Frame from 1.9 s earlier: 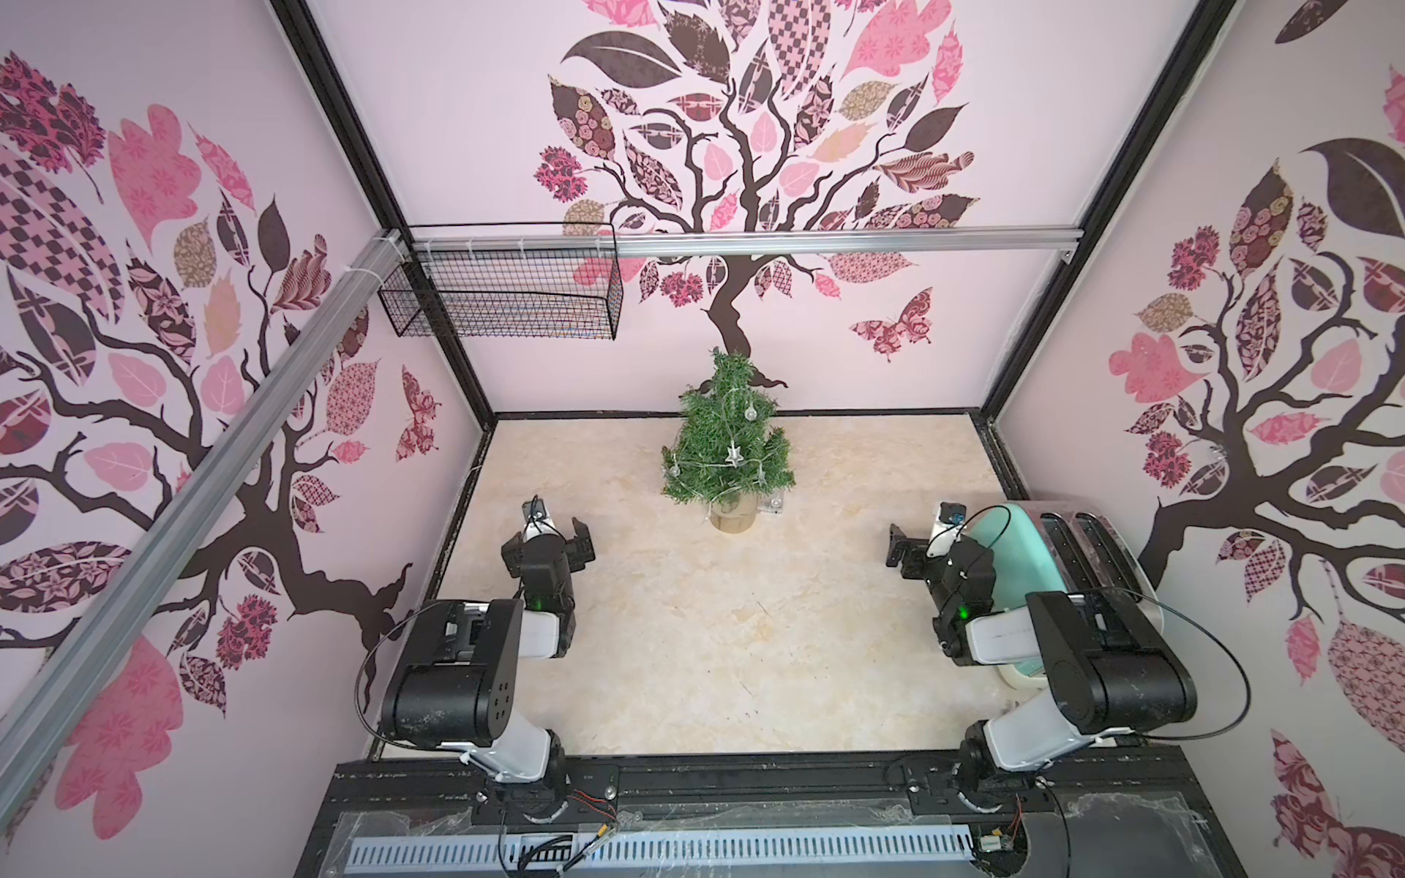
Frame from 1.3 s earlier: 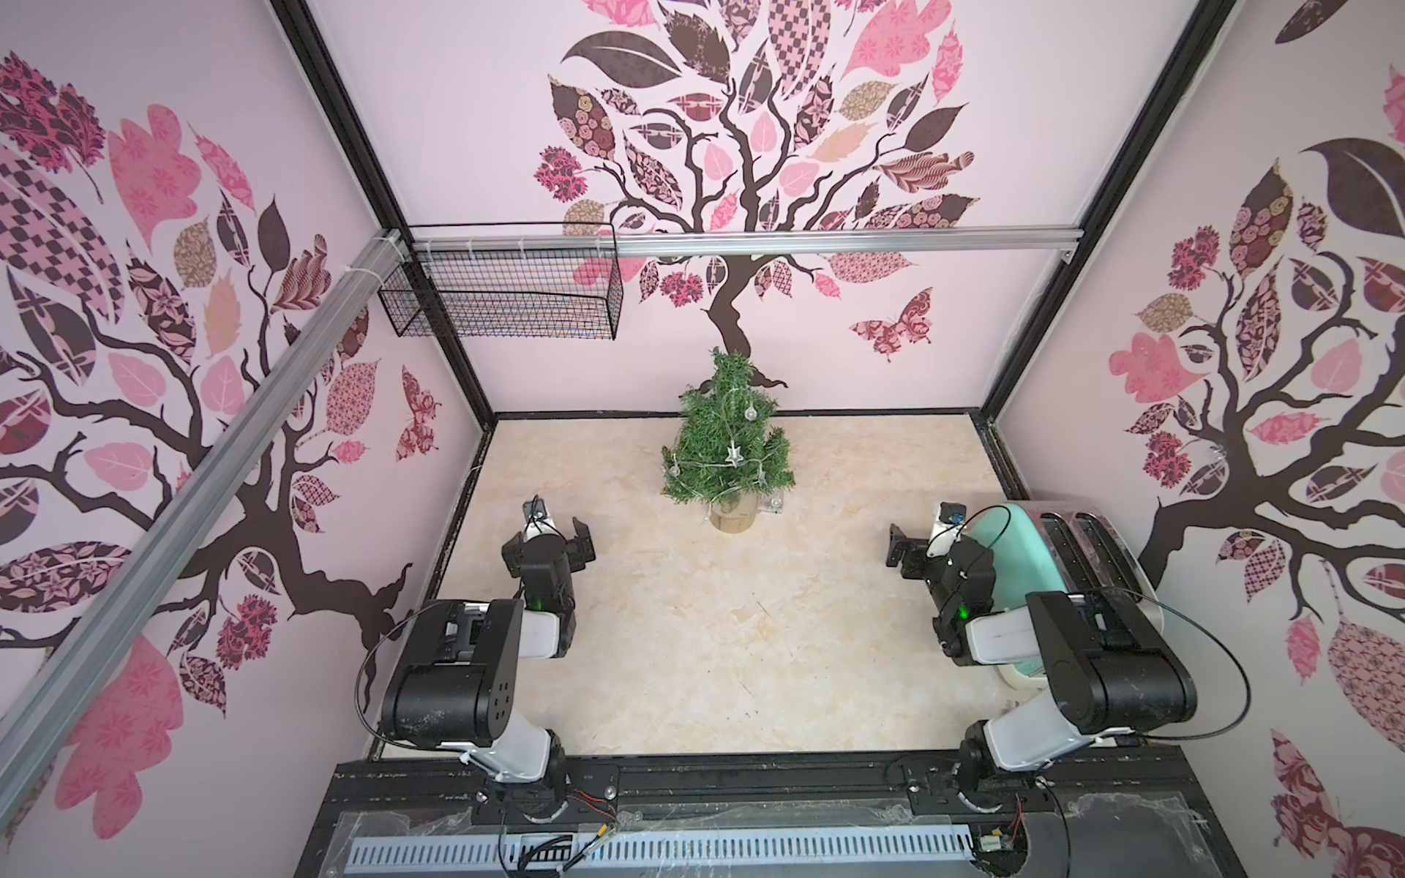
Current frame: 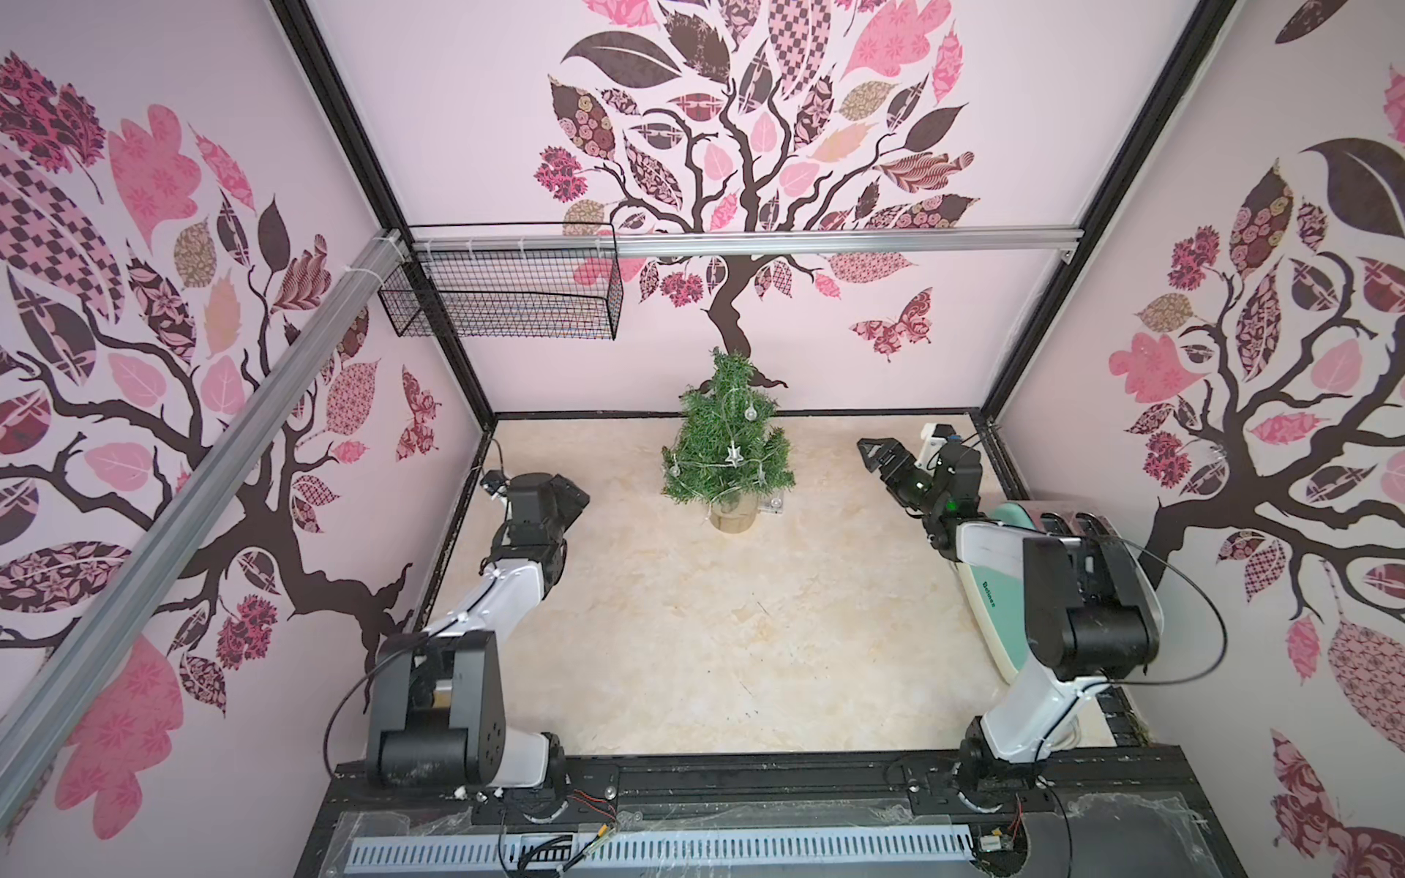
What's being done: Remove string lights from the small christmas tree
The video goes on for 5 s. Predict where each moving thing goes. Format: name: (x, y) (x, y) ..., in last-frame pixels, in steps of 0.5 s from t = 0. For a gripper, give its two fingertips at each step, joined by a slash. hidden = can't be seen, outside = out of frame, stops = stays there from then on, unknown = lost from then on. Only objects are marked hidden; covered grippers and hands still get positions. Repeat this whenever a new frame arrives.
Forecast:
small green christmas tree: (729, 448) (729, 448) (729, 448) (729, 450) (729, 452) (736, 479) (744, 506) (751, 533) stops
string lights with star ornaments: (735, 461) (735, 461) (735, 461) (740, 465) (746, 470) (752, 502) (758, 534) (764, 566) stops
robot's left gripper: (542, 514)/(571, 480) (632, 504)/(655, 480) (662, 493)/(681, 474) (690, 489)/(707, 474) (709, 502)/(726, 491) (711, 520)/(728, 509) (724, 554)/(744, 545) (717, 582)/(742, 573) (670, 588)/(702, 574) (620, 585)/(654, 563) (599, 551)/(640, 527)
robot's right gripper: (860, 442)/(880, 467) (819, 441)/(826, 460) (782, 459)/(789, 472) (758, 465)/(769, 477) (758, 482)/(768, 491) (758, 500)/(768, 508) (772, 534)/(783, 542) (773, 555)/(788, 564) (809, 525)/(828, 542) (853, 486)/(874, 503) (847, 501)/(860, 497)

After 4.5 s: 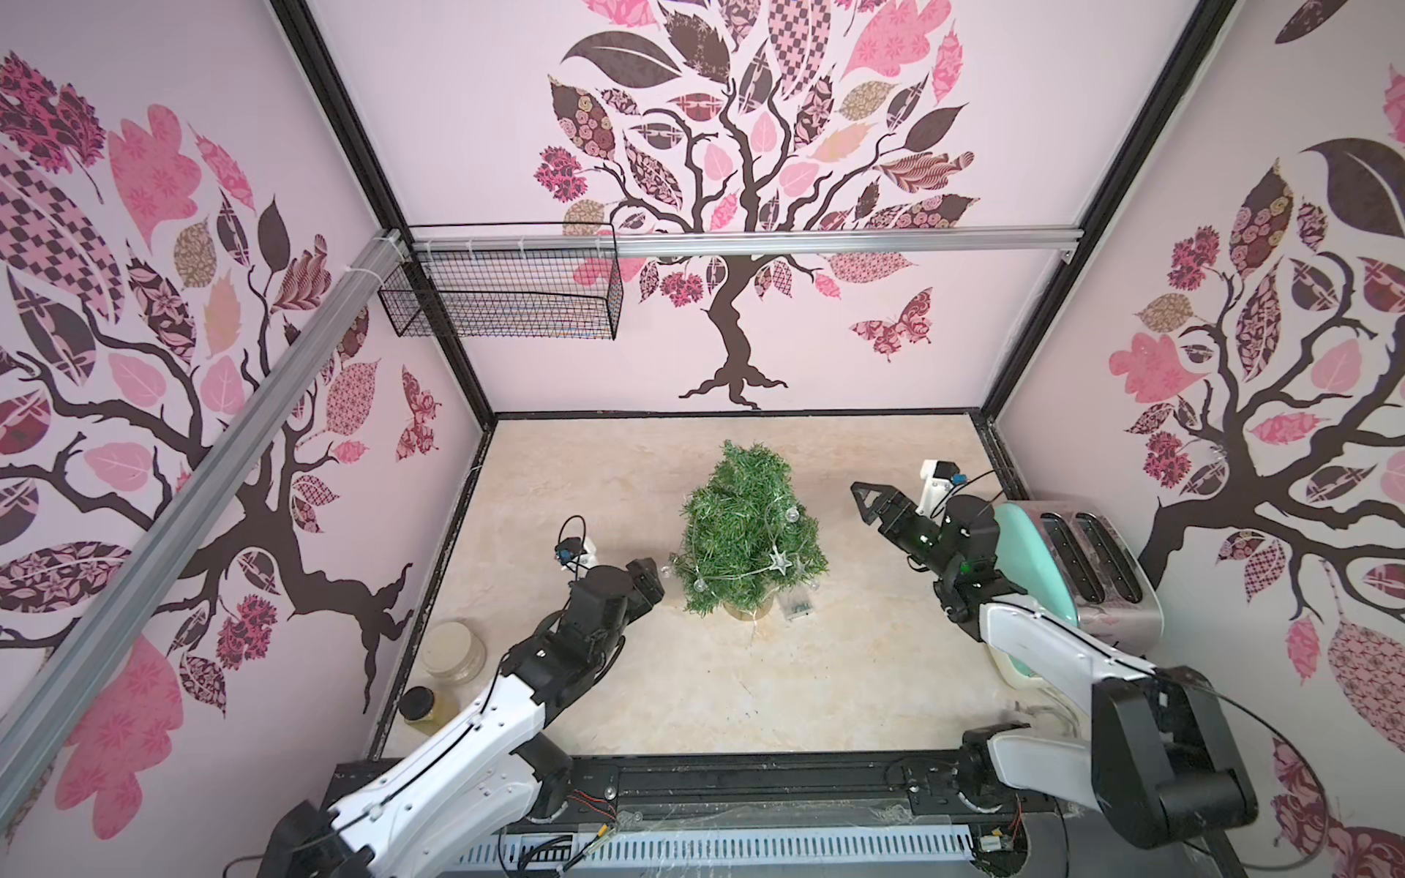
robot's left gripper: (620, 585)/(654, 563) (599, 551)/(640, 527) (628, 549)/(669, 534) (630, 545)/(672, 532) (630, 544)/(672, 531) (630, 544)/(672, 532) (628, 543)/(671, 531) (623, 536)/(666, 523) (621, 535)/(664, 522) (617, 533)/(661, 519) (592, 498)/(637, 481)
robot's right gripper: (853, 486)/(874, 503) (847, 501)/(860, 497) (817, 546)/(824, 529) (803, 537)/(814, 518) (781, 517)/(797, 497) (783, 503)/(792, 491) (799, 493)/(800, 492) (818, 513)/(818, 511) (790, 538)/(791, 535) (832, 535)/(833, 533) (862, 423)/(864, 422)

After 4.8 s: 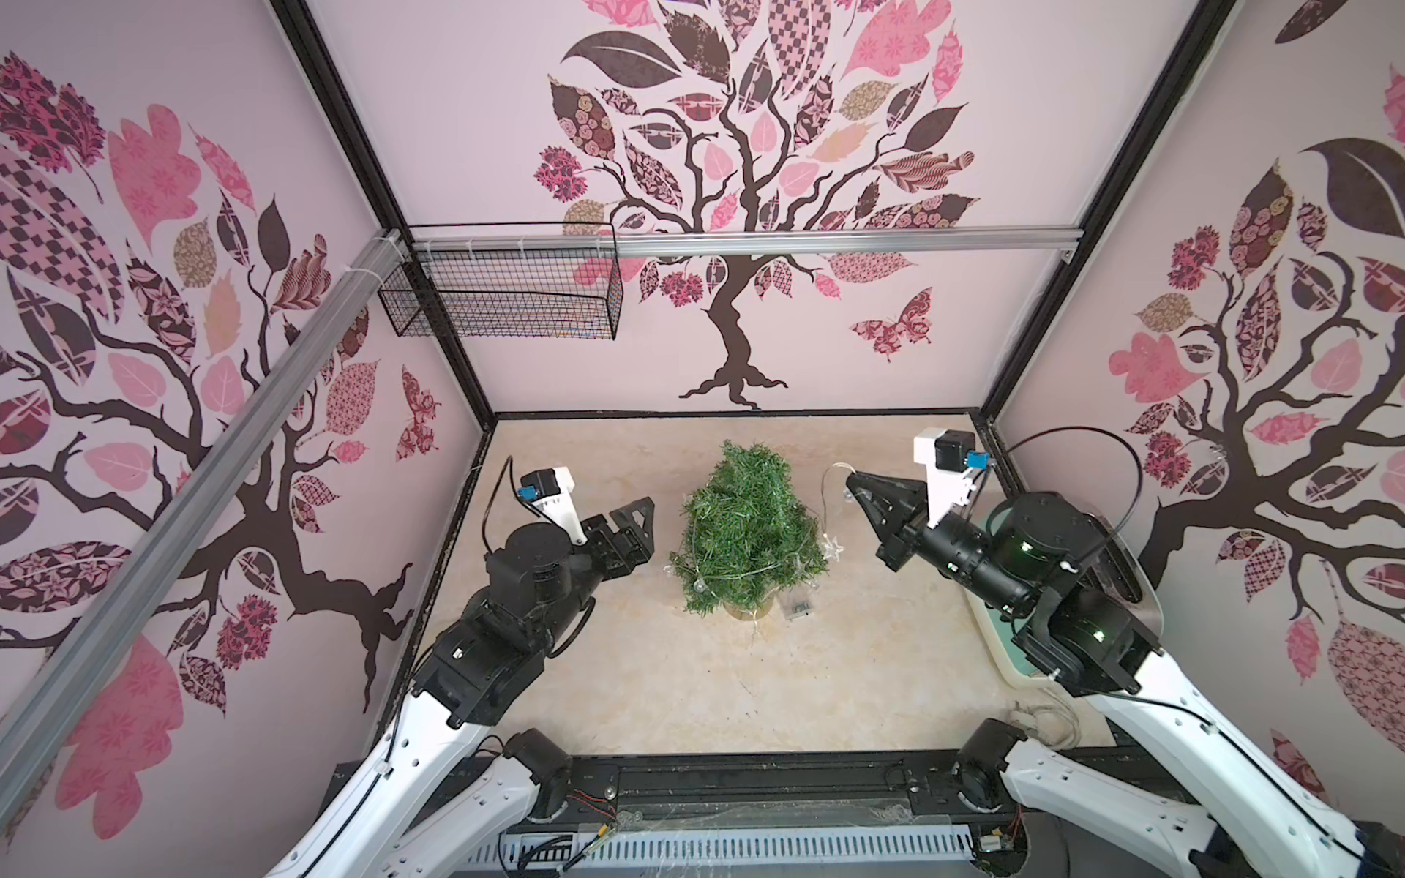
string lights with star ornaments: (790, 558) (777, 538) (765, 519) (750, 496) (748, 490) (744, 495) (733, 497) (721, 500) (714, 507) (711, 518) (708, 527)
robot's left gripper: (607, 517)/(652, 503) (589, 457)/(635, 435) (640, 422)/(680, 412) (675, 401)/(708, 397) (687, 392)/(718, 393) (712, 399)/(746, 403) (686, 398)/(717, 396) (683, 392)/(711, 388) (687, 386)/(688, 386) (675, 386)/(675, 386) (658, 393)/(659, 393)
robot's right gripper: (848, 479)/(850, 477) (849, 358)/(852, 357) (799, 316)/(800, 315) (780, 274)/(782, 273) (771, 259)/(772, 259) (753, 266)/(754, 266) (737, 274)/(737, 273) (742, 280)/(743, 280) (739, 292)/(740, 291) (723, 323)/(737, 323) (749, 349)/(767, 353)

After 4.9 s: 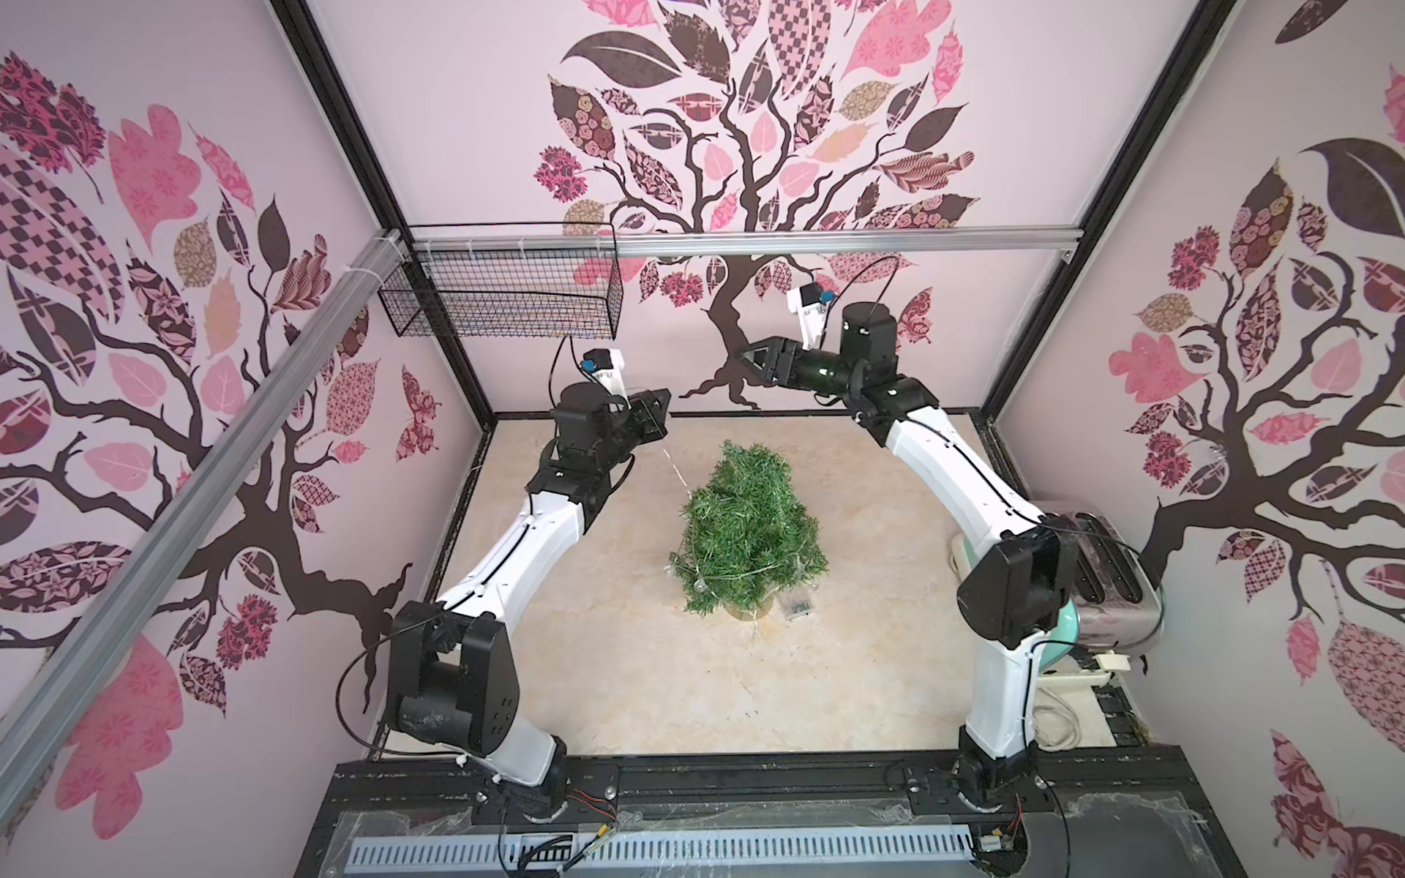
string lights with star ornaments: (709, 527) (701, 530) (696, 531) (696, 530) (704, 528) (708, 531) (697, 536) (684, 554) (674, 576) (672, 585) (678, 588)
robot's left gripper: (665, 391)/(665, 391) (633, 395)/(633, 395) (606, 418)/(607, 418) (621, 376)/(622, 376) (672, 359)/(672, 359) (693, 356)/(693, 356) (653, 351)/(653, 351) (628, 404)/(629, 404) (638, 469)/(638, 469) (638, 497)/(638, 497) (651, 505)/(651, 505)
robot's right gripper: (737, 350)/(754, 354) (784, 369)/(801, 368) (797, 393)/(813, 391) (797, 397)/(813, 395) (799, 398)/(814, 396) (801, 398)/(815, 396) (813, 405)/(827, 401) (846, 428)/(855, 414) (764, 586)/(763, 543) (647, 632)/(658, 582) (631, 617)/(647, 560)

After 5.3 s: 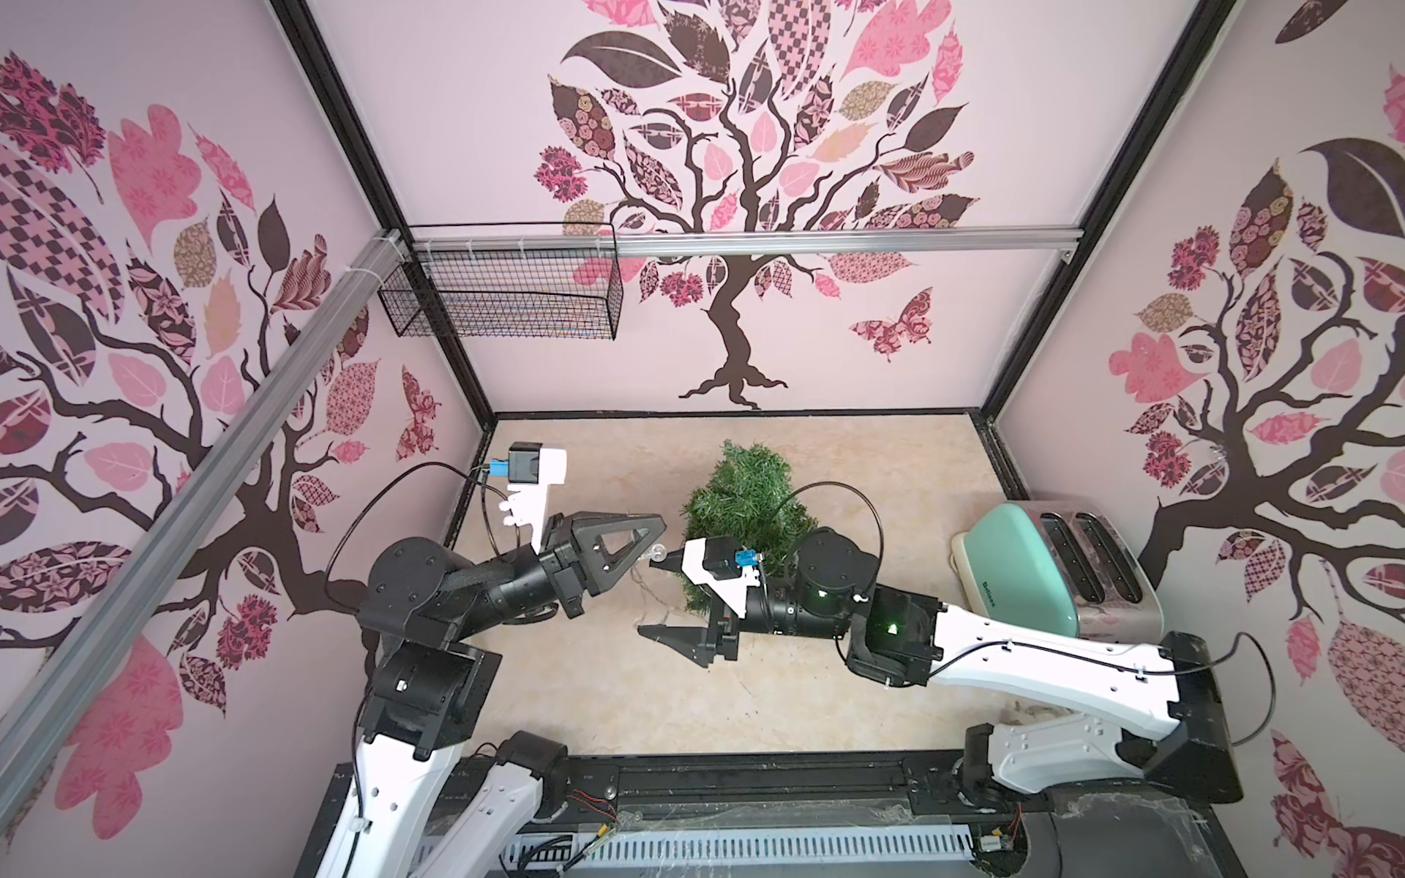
string lights with star ornaments: (687, 593) (690, 596) (692, 599) (691, 601) (687, 601) (689, 590) (713, 561) (752, 545) (821, 489) (841, 455) (824, 438)
robot's left gripper: (666, 523)/(666, 523) (669, 555)/(669, 555) (671, 557)/(670, 557) (668, 556)/(668, 556) (666, 543)/(666, 544) (656, 525)/(659, 536) (598, 507)/(625, 521) (565, 499)/(601, 507) (568, 494)/(606, 500) (578, 488)/(617, 491) (594, 470)/(636, 469)
robot's right gripper: (639, 631)/(652, 565) (635, 624)/(649, 560) (667, 636)/(678, 567) (648, 659)/(650, 594) (638, 636)/(638, 615) (649, 598)/(650, 596) (690, 552)/(691, 550) (772, 523)/(773, 521) (852, 397)/(854, 396) (898, 284)/(900, 284) (881, 232)/(883, 232)

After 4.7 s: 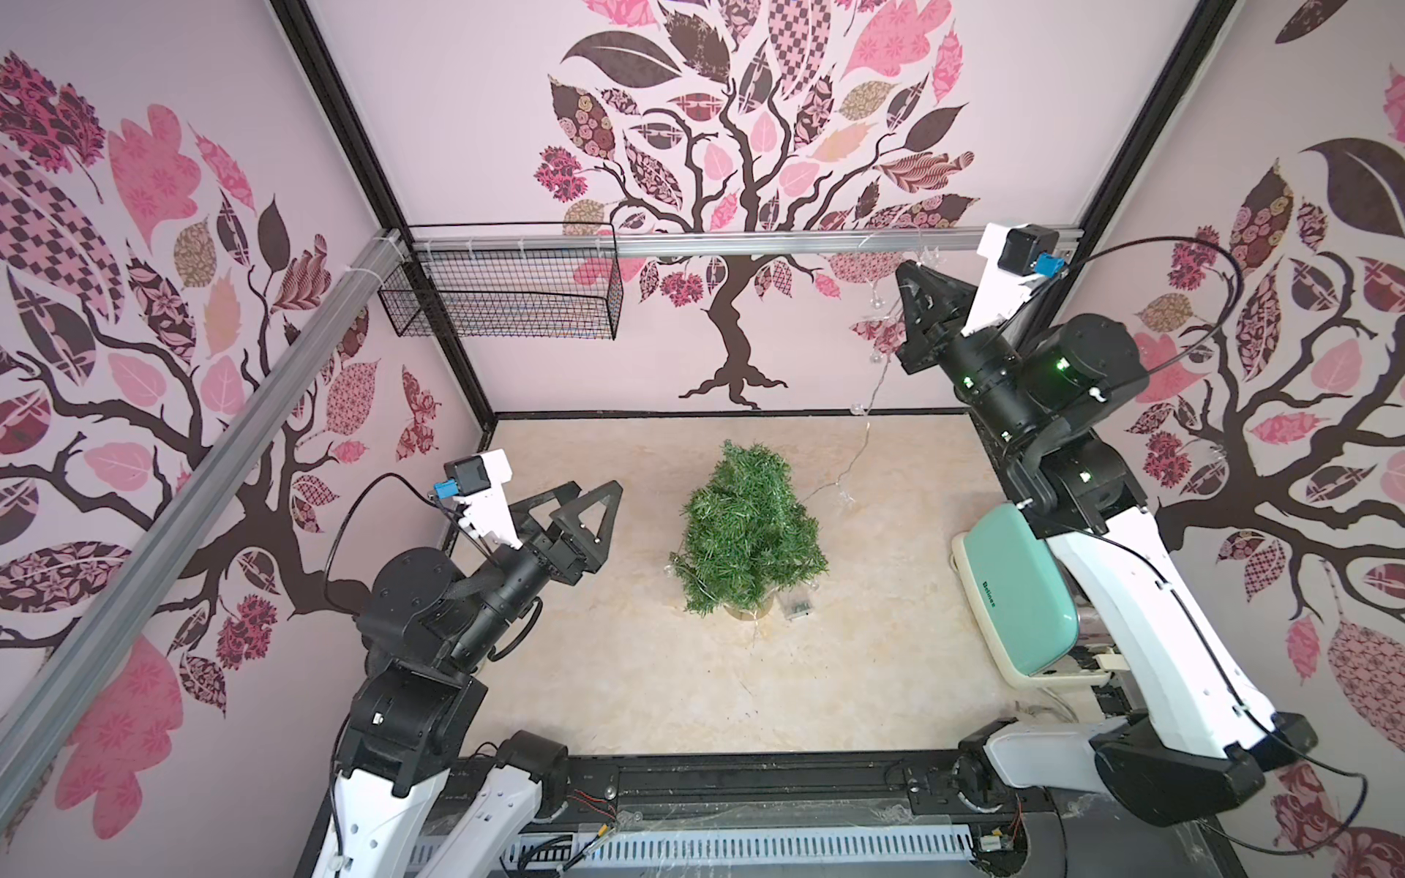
string lights with star ornaments: (847, 443) (812, 435) (779, 430) (753, 428) (740, 426) (735, 426) (732, 426) (719, 425) (710, 424) stops
robot's left gripper: (583, 484)/(623, 486) (594, 453)/(639, 449) (626, 405)/(663, 396) (679, 390)/(710, 390) (701, 396)/(730, 398) (702, 392)/(731, 393) (711, 400)/(737, 399) (701, 420)/(729, 418) (696, 411)/(724, 407) (684, 413)/(710, 406) (661, 430)/(688, 421)
robot's right gripper: (902, 266)/(904, 266) (852, 225)/(853, 225) (784, 233)/(785, 233) (749, 251)/(749, 251) (735, 245)/(735, 246) (723, 244)/(723, 244) (718, 245)/(718, 245) (703, 252)/(702, 252) (681, 263)/(681, 263) (684, 258)/(684, 258) (681, 269)/(681, 269)

